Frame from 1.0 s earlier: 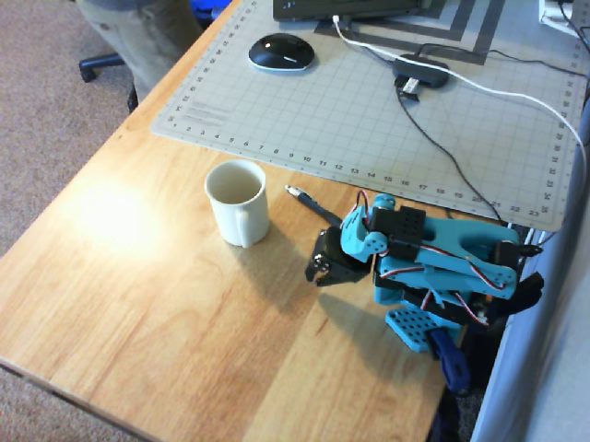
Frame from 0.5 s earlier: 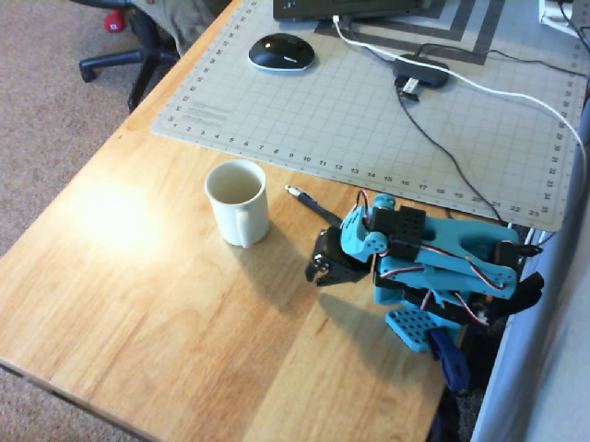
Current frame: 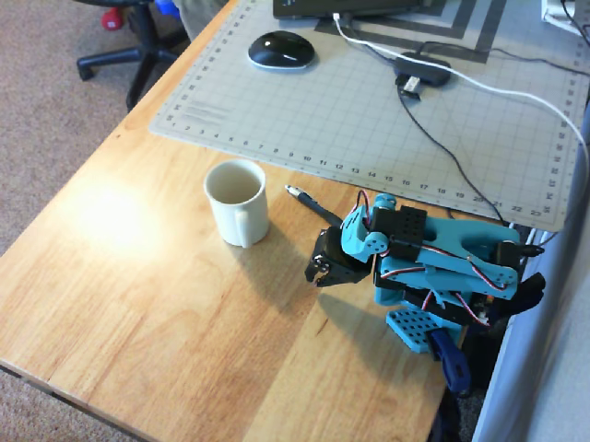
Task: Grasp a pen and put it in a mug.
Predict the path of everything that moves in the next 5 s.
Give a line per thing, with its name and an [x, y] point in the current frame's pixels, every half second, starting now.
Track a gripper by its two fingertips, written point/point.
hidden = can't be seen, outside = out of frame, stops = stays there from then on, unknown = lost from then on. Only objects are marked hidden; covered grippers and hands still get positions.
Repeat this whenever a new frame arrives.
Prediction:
dark blue pen: [323, 212] [323, 212] [323, 212] [323, 212] [323, 212] [322, 212] [322, 211] [303, 177] [272, 121] [243, 106] [217, 153]
gripper: [313, 284]/[313, 284] [308, 278]/[308, 278] [291, 245]/[287, 231] [314, 217]/[317, 199] [326, 215]/[335, 200] [315, 205]/[328, 194] [323, 218]/[336, 207] [321, 215]/[323, 214] [290, 143]/[292, 142] [225, 98]/[227, 96] [204, 174]/[205, 171]

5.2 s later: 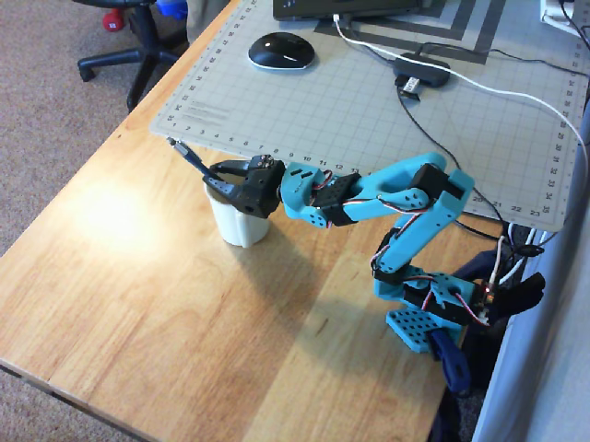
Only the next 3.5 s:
dark blue pen: [206, 171] [230, 180] stops
gripper: [203, 175]/[206, 171] [212, 175]/[220, 162] [254, 206]/[254, 204] [314, 249]/[313, 248] [319, 253]/[318, 252] [320, 264]/[319, 263] [320, 264]/[319, 263] unknown

